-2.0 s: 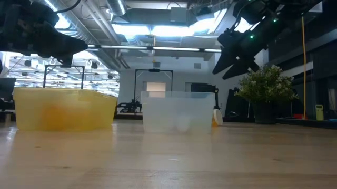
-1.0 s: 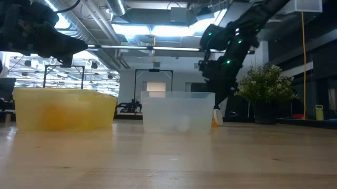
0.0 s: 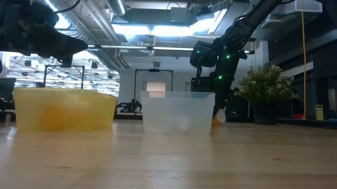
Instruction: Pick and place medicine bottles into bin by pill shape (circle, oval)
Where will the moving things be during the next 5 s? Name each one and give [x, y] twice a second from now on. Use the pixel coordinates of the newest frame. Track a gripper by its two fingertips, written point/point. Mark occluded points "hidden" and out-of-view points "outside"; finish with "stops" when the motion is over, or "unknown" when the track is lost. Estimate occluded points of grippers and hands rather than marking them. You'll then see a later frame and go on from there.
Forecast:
amber pill bottle with white cap: [215, 117] [206, 104] [241, 100] [221, 78] [200, 56] [180, 34] [114, 38] [96, 54] [95, 61] [92, 60] [88, 65]
robot's right gripper: [207, 123]/[211, 121] [205, 104]/[208, 104] [237, 105]/[241, 107] [263, 89]/[269, 93] [242, 61]/[252, 69] [167, 30]/[180, 42] [100, 30]/[110, 43] [82, 51]/[91, 63] [85, 59]/[95, 70] [79, 58]/[90, 69] [71, 60]/[83, 73]

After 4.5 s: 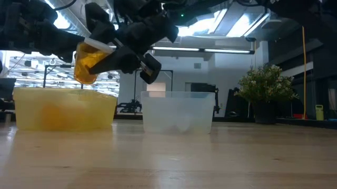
amber pill bottle with white cap: [92, 60] [88, 65] [85, 70] [82, 75] [79, 76] [80, 74] [84, 79] [82, 85] [81, 90] stops
robot's right gripper: [79, 58]/[90, 69] [71, 60]/[83, 73] [68, 56]/[85, 75] [72, 62]/[89, 80] [72, 63]/[88, 81] [72, 61]/[88, 79] [74, 64]/[93, 84] [72, 50]/[96, 77] [64, 10]/[86, 44] [112, 42]/[137, 56] [116, 32]/[147, 44]

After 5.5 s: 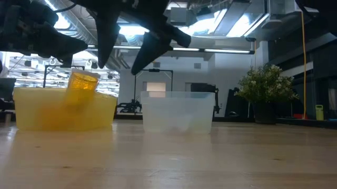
amber pill bottle with white cap: [81, 90] [81, 90] [81, 91] [81, 92] [80, 94] [80, 94] [80, 94] [80, 94] [80, 101] [80, 105] [79, 106]
robot's left gripper: [87, 46]/[85, 45] [87, 47]/[85, 45] [87, 47]/[85, 45] [87, 47]/[85, 45] [87, 47]/[85, 45] [87, 47]/[85, 45] [86, 46]/[84, 44] [67, 79]/[64, 78] [72, 94]/[69, 93] [69, 94]/[66, 92] [83, 79]/[80, 77]
robot's right gripper: [104, 68]/[133, 74] [80, 66]/[101, 73] [81, 70]/[102, 77] [81, 72]/[101, 78] [80, 62]/[99, 69] [68, 53]/[88, 63] [120, 29]/[134, 35] [155, 33]/[167, 35] [155, 32]/[166, 35] [154, 31]/[166, 34] [154, 29]/[165, 32]

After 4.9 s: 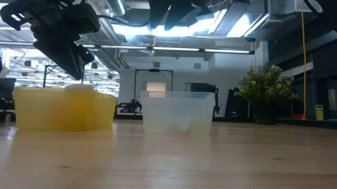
robot's left gripper: [81, 77]/[78, 75] [83, 96]/[80, 95] [83, 88]/[81, 86] [89, 79]/[86, 78] [85, 99]/[82, 98] [83, 85]/[80, 84] [72, 79]/[69, 78] [25, 93]/[22, 92] [52, 97]/[51, 98] [59, 97]/[58, 98] [43, 53]/[41, 52]
robot's right gripper: [154, 29]/[165, 32] [154, 28]/[165, 32] [153, 28]/[165, 32] [152, 27]/[164, 31] [152, 26]/[164, 30] [152, 23]/[164, 28] [152, 23]/[164, 28] [151, 23]/[164, 28] [150, 22]/[163, 27] [150, 22]/[163, 27] [175, 32]/[186, 35]

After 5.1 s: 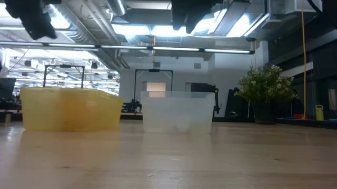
robot's left gripper: [53, 40]/[52, 37] [79, 40]/[77, 37] [85, 45]/[82, 43] [85, 53]/[83, 52] stops
robot's right gripper: [177, 32]/[188, 35] [177, 30]/[187, 34] [168, 38]/[177, 42] [127, 24]/[137, 32] [122, 28]/[128, 35] [183, 53]/[180, 60] [260, 49]/[248, 57] [273, 34]/[263, 42] [275, 24]/[265, 33] [272, 27]/[263, 35] [272, 27]/[263, 35]

